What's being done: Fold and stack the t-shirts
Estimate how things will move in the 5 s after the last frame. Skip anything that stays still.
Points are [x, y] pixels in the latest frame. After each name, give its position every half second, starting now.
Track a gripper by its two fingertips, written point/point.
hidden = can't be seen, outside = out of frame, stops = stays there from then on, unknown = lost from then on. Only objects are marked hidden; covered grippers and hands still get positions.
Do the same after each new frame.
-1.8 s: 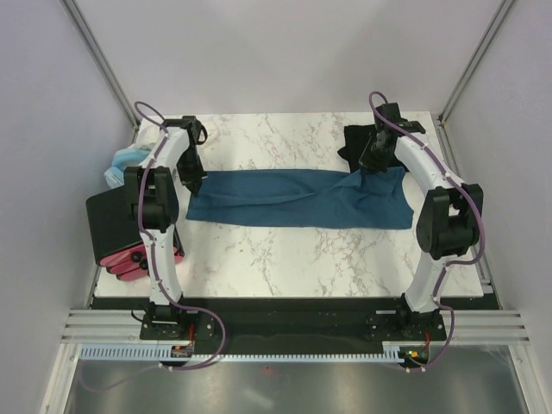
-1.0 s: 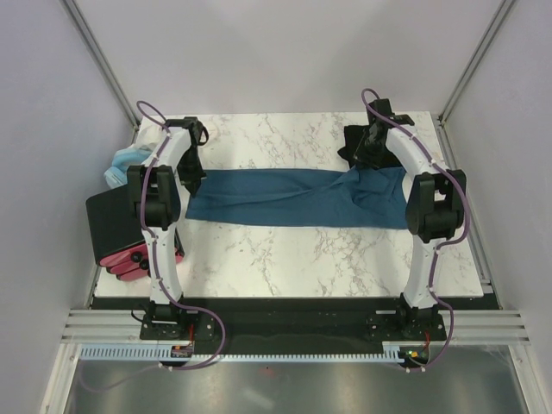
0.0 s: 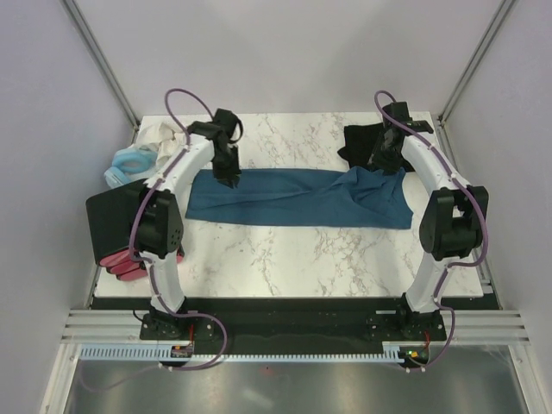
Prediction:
robot's left gripper: [233, 186]/[235, 186] [246, 199]/[248, 199] [246, 209]/[248, 209] [237, 211]/[239, 211] [233, 208]/[235, 208] [231, 194]/[233, 194] [222, 204]/[226, 204] [221, 206]/[224, 206] [221, 193]/[224, 193] [220, 190]/[223, 190] [223, 177]/[226, 176]
robot's right gripper: [372, 170]/[382, 173] [370, 175]/[377, 178] [352, 183]/[358, 185] [326, 203]/[330, 204] [320, 213]/[323, 213] [320, 213]/[323, 214] [310, 211]/[318, 211] [303, 213]/[308, 213] [305, 214]/[309, 214] [306, 215]/[310, 215] [308, 218]/[312, 217]

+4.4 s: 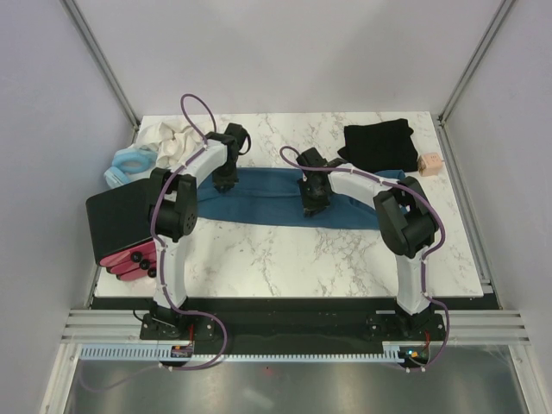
blue t-shirt: [300, 198] [301, 199] [301, 201] [301, 202] [300, 203] [302, 204] [304, 211] stops
robot's left gripper: [221, 191]/[224, 190] [224, 175]/[227, 175] [216, 207]/[220, 207] [220, 201]/[223, 200] [221, 188]/[224, 187] [217, 198]/[220, 198] [217, 227]/[220, 226] [212, 248]/[215, 248] [223, 222]/[227, 221] [233, 227]/[237, 227] [233, 227]/[237, 227]
robot's right gripper: [306, 215]/[310, 215] [308, 218]/[312, 217] [308, 218]/[311, 217] [310, 222]/[314, 222] [311, 224]/[315, 224] [314, 225]/[317, 224] [316, 226]/[320, 226] [319, 227]/[323, 226] [357, 187]/[365, 188] [378, 190]/[392, 194] [372, 190]/[387, 193]

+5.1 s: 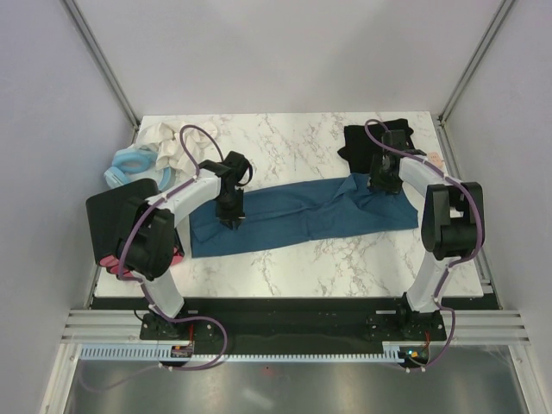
blue t-shirt: [304, 213] [304, 213] [311, 207] [311, 209] [308, 213] [308, 213] [307, 215] [306, 217] [305, 218] [287, 232] [279, 228]
robot's left gripper: [233, 227]/[237, 227] [235, 228]/[238, 228] [240, 239]/[243, 239] [237, 243]/[240, 243] [230, 247]/[233, 247] [223, 248]/[226, 248] [220, 246]/[223, 246] [232, 228]/[236, 228] [232, 240]/[233, 240] [234, 272]/[234, 272] [239, 287]/[239, 287]
robot's right gripper: [371, 190]/[385, 193] [372, 188]/[372, 188] [384, 159]/[384, 159] [376, 167]/[390, 169] [375, 217]/[379, 218] [380, 225]/[383, 226] [384, 215]/[393, 218] [362, 218]/[371, 220] [362, 221]/[362, 221] [341, 212]/[341, 212] [297, 185]/[297, 185]

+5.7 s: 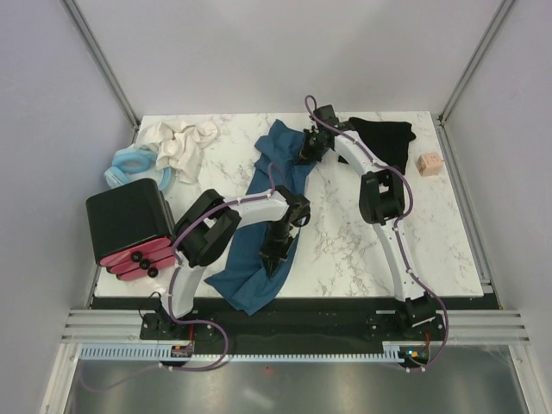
blue t-shirt: [270, 216] [279, 211] [289, 206] [291, 204] [291, 204] [291, 205] [292, 205] [291, 207] stops
robot's left gripper: [271, 277]/[271, 277] [292, 269]/[292, 269] [296, 243]/[296, 243] [254, 243]/[256, 243] [259, 244]/[261, 244] [264, 248]/[264, 248] [267, 254]/[267, 254] [267, 254]/[267, 254] [262, 173]/[263, 173] [268, 147]/[271, 147] [282, 172]/[283, 171]
robot's right gripper: [295, 164]/[295, 164] [296, 156]/[299, 157] [317, 137]/[328, 139] [301, 199]/[314, 197] [311, 235]/[324, 233] [297, 250]/[297, 250] [303, 249]/[303, 249] [314, 237]/[322, 236] [299, 134]/[310, 134] [293, 143]/[304, 143] [296, 149]/[305, 150]

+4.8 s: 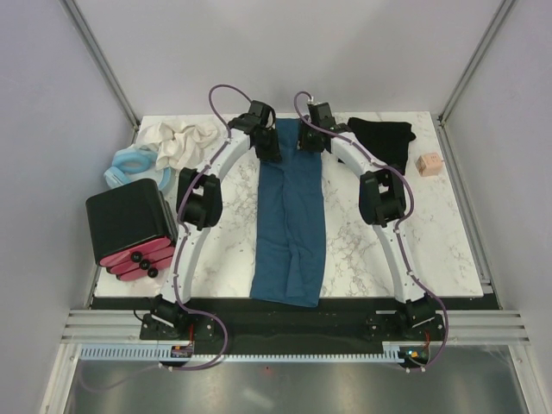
robot's left gripper: [279, 161]/[282, 161] [284, 176]/[284, 176] [281, 172]/[285, 171] [278, 165]/[284, 163] [274, 129]/[282, 127] [244, 221]/[251, 218] [246, 258]/[253, 254] [245, 271]/[254, 266] [245, 283]/[253, 277] [250, 281]/[258, 275] [261, 284]/[268, 280]
robot's right gripper: [297, 148]/[307, 149] [298, 150]/[298, 151] [296, 144]/[305, 147] [297, 142]/[306, 145] [303, 92]/[315, 96] [326, 210]/[339, 213] [324, 263]/[338, 268] [320, 281]/[333, 285] [309, 284]/[322, 289] [303, 283]/[315, 288] [304, 284]/[315, 288]

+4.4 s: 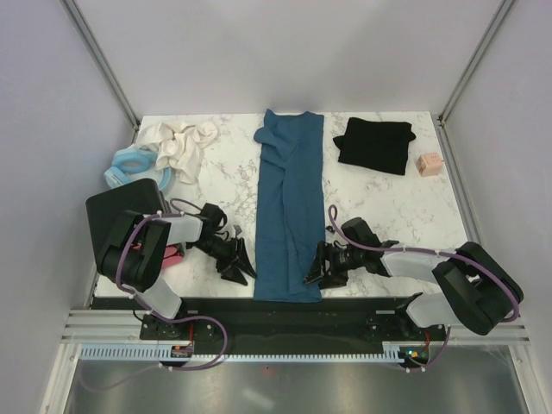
blue t-shirt: [291, 206] [291, 206] [291, 206] [291, 206] [291, 205] [290, 194] [290, 180] [289, 174] [289, 170] stops
robot's left gripper: [248, 283]/[256, 277] [257, 283]/[265, 278] [263, 285]/[267, 283] [265, 285]/[265, 285] [265, 286]/[265, 286] [274, 258]/[274, 258] [271, 223]/[271, 223] [271, 188]/[271, 188] [272, 184]/[272, 184] [273, 177]/[273, 177] [270, 175]/[271, 174]
robot's right gripper: [303, 283]/[315, 288] [304, 284]/[315, 288] [306, 285]/[315, 289] [313, 292]/[313, 292] [316, 289]/[316, 289] [307, 260]/[307, 260] [311, 232]/[311, 232] [307, 198]/[307, 198] [308, 185]/[308, 185] [306, 186]/[306, 186] [300, 175]/[307, 177]

